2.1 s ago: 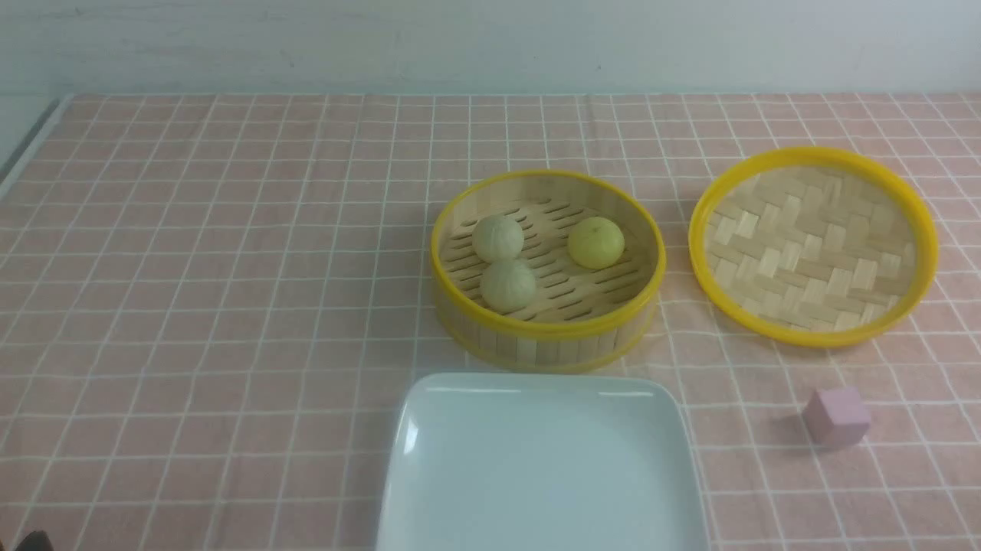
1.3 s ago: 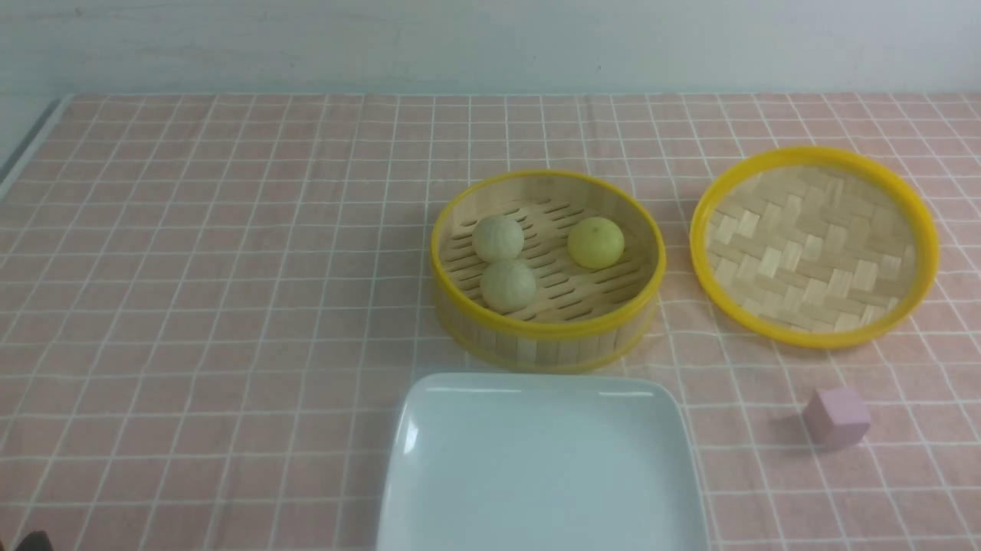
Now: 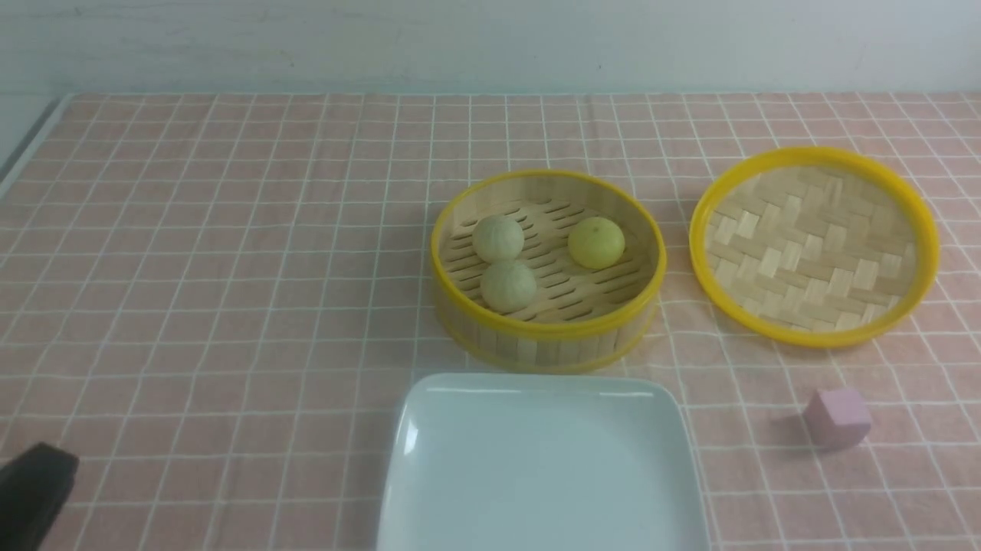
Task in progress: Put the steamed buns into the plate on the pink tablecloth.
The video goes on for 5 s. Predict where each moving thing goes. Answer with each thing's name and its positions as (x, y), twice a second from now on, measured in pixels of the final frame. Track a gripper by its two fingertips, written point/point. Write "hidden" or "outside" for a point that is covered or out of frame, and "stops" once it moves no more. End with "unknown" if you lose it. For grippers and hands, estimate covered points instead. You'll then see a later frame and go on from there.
yellow steamed bun: (596, 242) (596, 242) (596, 242) (595, 249) (630, 378) (629, 449) (627, 463) stops
white steamed bun: (509, 285) (509, 285) (509, 285) (509, 285) (509, 285) (509, 285) (509, 285) (509, 286) (509, 287) (520, 362) (534, 443)
robot's left gripper: (56, 486)/(59, 467) (167, 547)/(167, 547) (189, 539)/(190, 538) (187, 526)/(192, 524) (185, 521)/(193, 517) (184, 514)/(193, 510) (202, 446)/(202, 446) (487, 294)/(492, 293) (487, 267)/(523, 268) (524, 233)/(527, 233) (545, 436)/(549, 437)
robot's right gripper: outside (955, 509)/(958, 509) (645, 304)/(673, 297) (595, 253)/(606, 250) (645, 291)/(647, 290) (597, 447)/(628, 427) (896, 400)/(897, 400) (976, 500)/(976, 500) (966, 484)/(968, 482) (964, 487)/(968, 483) (959, 494)/(966, 489)

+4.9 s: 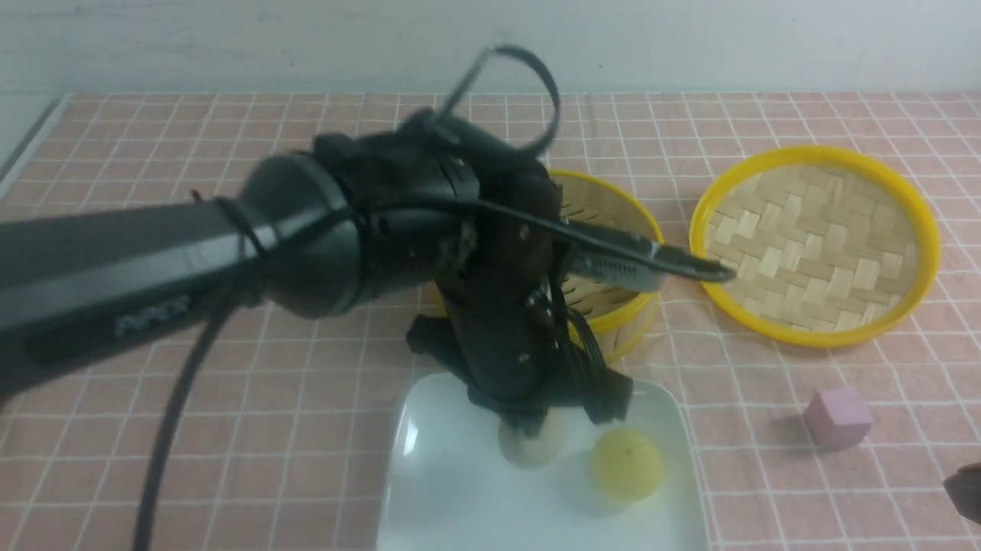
white steamed bun: (530, 436) (549, 470) stops
white steamed bun: hidden hidden (498, 239) (484, 273) (470, 308) (463, 365) (468, 454) (469, 471) stops
robot's left gripper: (526, 407)/(530, 408) (535, 430)/(577, 441) (452, 211)/(453, 211) (481, 203)/(518, 203) (481, 201)/(484, 201) (473, 426)/(477, 427) (468, 404)/(518, 414) (453, 361)/(518, 375) (461, 359)/(499, 368) (463, 349)/(463, 349) (407, 289)/(407, 290)
robot's right gripper: (960, 494)/(966, 489) (958, 495)/(967, 488) (954, 492)/(964, 484) (947, 486)/(960, 476) (947, 487)/(962, 475) (951, 496)/(969, 482) outside outside outside outside outside

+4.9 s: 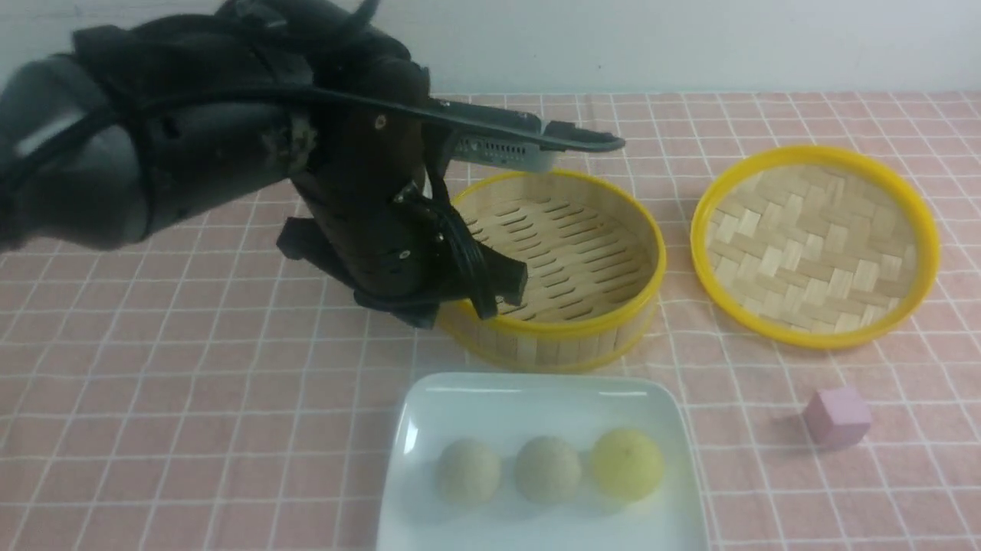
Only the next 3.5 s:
robot's left gripper: (428, 313)/(428, 313) (295, 252)/(297, 253) (102, 453)/(106, 453) (182, 454)/(186, 454) (146, 524)/(152, 524) outside outside outside

